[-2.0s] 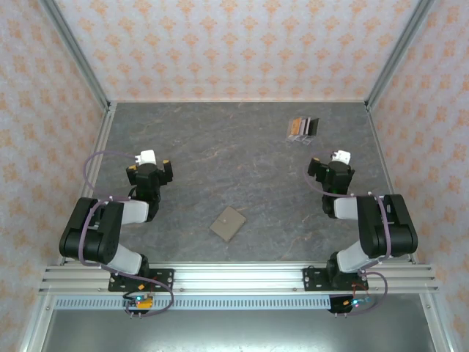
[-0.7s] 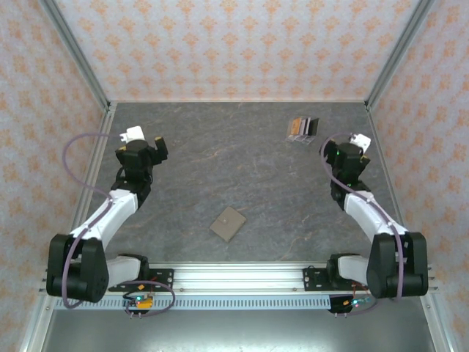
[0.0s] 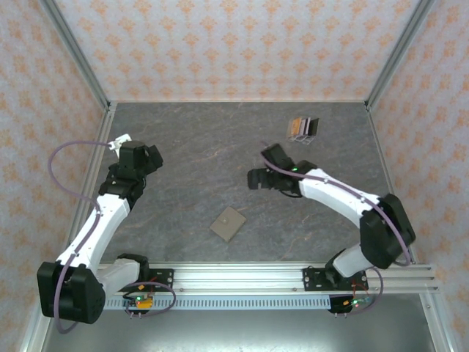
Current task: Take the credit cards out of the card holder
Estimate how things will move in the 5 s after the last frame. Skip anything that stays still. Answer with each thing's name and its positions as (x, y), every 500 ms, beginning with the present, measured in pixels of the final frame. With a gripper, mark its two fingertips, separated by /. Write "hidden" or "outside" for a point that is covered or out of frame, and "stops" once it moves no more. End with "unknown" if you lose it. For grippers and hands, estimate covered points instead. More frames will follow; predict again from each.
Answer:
taupe card holder: (228, 224) (228, 224) (228, 224) (243, 203) (251, 190) (250, 192) (248, 197) (248, 197) stops
robot's left gripper: (124, 164)/(150, 152) (121, 167)/(147, 154) (121, 168)/(147, 155) (126, 173)/(152, 161) (151, 177)/(175, 167) (161, 179)/(184, 168) (184, 190)/(204, 177) (212, 203)/(228, 192) (221, 205)/(232, 195) (224, 205)/(233, 198) (229, 204)/(237, 197)
robot's right gripper: (255, 179)/(280, 177) (225, 216)/(246, 202) (222, 222)/(242, 206) (240, 191)/(264, 185) (240, 177)/(263, 176) (239, 181)/(260, 178) (242, 197)/(262, 198) (247, 191)/(262, 192) (245, 200)/(257, 202) (249, 196)/(260, 198) (254, 200)/(261, 200)

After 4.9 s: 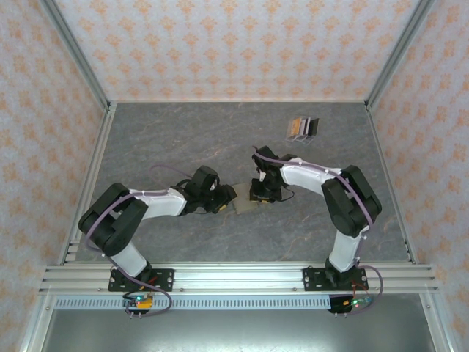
taupe card holder: (245, 198) (245, 197) (246, 196) (247, 195) (247, 195) (246, 195) (242, 195) (238, 193) (227, 196) (227, 193) (232, 194)
robot's left gripper: (227, 204)/(235, 197) (235, 199)/(240, 194) (238, 195)/(239, 194) (238, 194)/(239, 193) (238, 194)/(239, 194) (236, 195)/(237, 194) (228, 197)/(237, 192) (199, 186)/(219, 173) (185, 179)/(204, 163) (201, 180)/(218, 168) (234, 179)/(239, 177)
robot's right gripper: (254, 200)/(261, 201) (254, 200)/(261, 201) (251, 189)/(261, 191) (246, 191)/(256, 193) (247, 193)/(256, 194) (259, 192)/(265, 193) (255, 192)/(258, 192) (249, 182)/(250, 182) (230, 179)/(231, 179) (253, 175)/(254, 175) (259, 178)/(260, 178)

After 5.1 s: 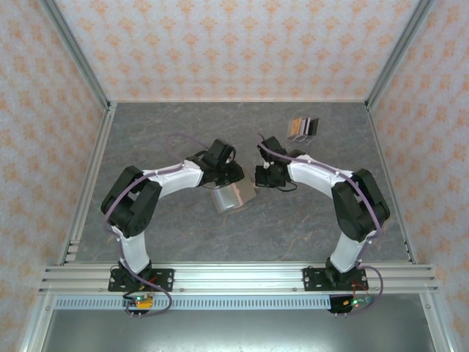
robot's left gripper: (238, 178)/(241, 176) (242, 181)/(242, 181) (244, 184)/(244, 184) (235, 181)/(240, 179) (215, 187)/(227, 181) (215, 192)/(229, 186) (216, 193)/(231, 187) (220, 192)/(232, 187) (230, 190)/(241, 186) (236, 186)/(247, 182) (240, 181)/(248, 177)
robot's right gripper: (261, 182)/(262, 182) (257, 175)/(264, 176) (253, 191)/(256, 192) (253, 195)/(256, 195) (252, 194)/(255, 194) (252, 194)/(255, 195) (252, 194)/(255, 195) (252, 194)/(255, 195) (252, 194)/(255, 195) (257, 190)/(260, 191) (256, 185)/(259, 186)

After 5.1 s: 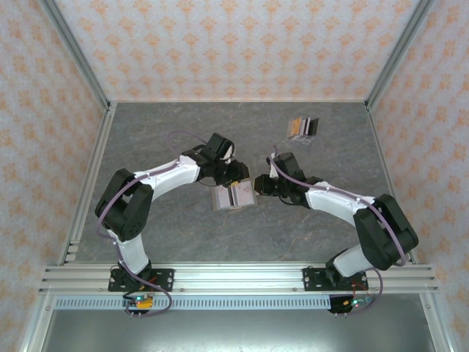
pale pink credit card: (245, 193) (245, 194) (245, 194) (243, 194) (241, 194) (239, 194) (238, 194) (238, 195) (238, 195) (235, 195) (233, 195)
robot's left gripper: (240, 181)/(248, 177) (232, 187)/(237, 185) (233, 190)/(238, 187) (233, 190)/(239, 188) (234, 191)/(236, 190) (232, 189)/(233, 188) (228, 191)/(229, 191) (229, 191)/(230, 191) (229, 191)/(231, 190) (229, 192)/(230, 191) (225, 192)/(225, 192)
robot's right gripper: (256, 184)/(259, 185) (250, 190)/(252, 191) (249, 193)/(253, 193) (248, 192)/(251, 192) (248, 192)/(251, 192) (247, 190)/(249, 190) (247, 190)/(249, 190) (244, 190)/(247, 191) (239, 192)/(243, 193) stops

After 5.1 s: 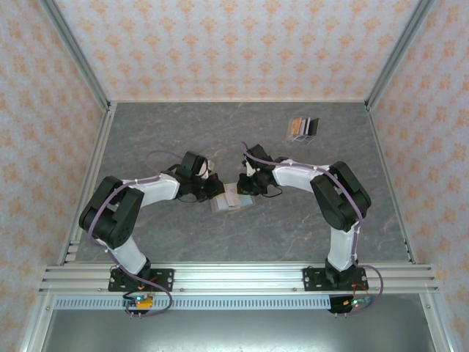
pale pink credit card: (232, 195) (225, 183) (221, 170) (229, 153) (229, 149) (229, 147) hidden hidden (304, 129) (303, 130) (304, 140)
clear stand with cards: (303, 130) (303, 130) (303, 130) (303, 130) (303, 130) (303, 130) (303, 130) (303, 130) (303, 130) (303, 131) (303, 141)
robot's left gripper: (224, 192)/(225, 192) (213, 186)/(213, 186) (216, 165)/(216, 165) (222, 148)/(222, 148) (218, 143)/(218, 142) (211, 153)/(219, 144) (174, 168)/(196, 156) (170, 168)/(193, 157) (171, 171)/(194, 160) stops
robot's right gripper: (240, 192)/(242, 192) (240, 189)/(243, 190) (231, 161)/(245, 167) (231, 144)/(236, 151) (229, 139)/(231, 144) (232, 144)/(232, 144) (290, 129)/(290, 129) (306, 119)/(306, 119) (309, 120)/(309, 120) (306, 121)/(306, 121) (304, 133)/(304, 133)

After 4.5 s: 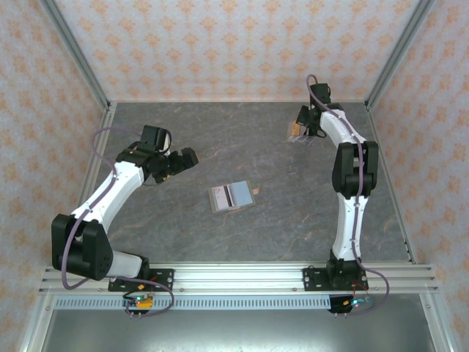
pale pink credit card: (303, 130) (304, 140) (306, 145) stops
clear stand with cards: (303, 131) (303, 141) (303, 147) stops
robot's left gripper: (171, 173)/(194, 162) (172, 174)/(194, 162) (174, 174)/(196, 162) (175, 175)/(196, 163) (168, 184)/(190, 170) (174, 191)/(194, 177) (202, 191)/(209, 187) (211, 194)/(213, 193) stops
robot's right gripper: (306, 121)/(306, 121) (304, 133)/(304, 133) (304, 139)/(308, 141) (299, 134)/(311, 140) (232, 182)/(245, 181) (228, 189)/(234, 190) (229, 191)/(233, 192) stops

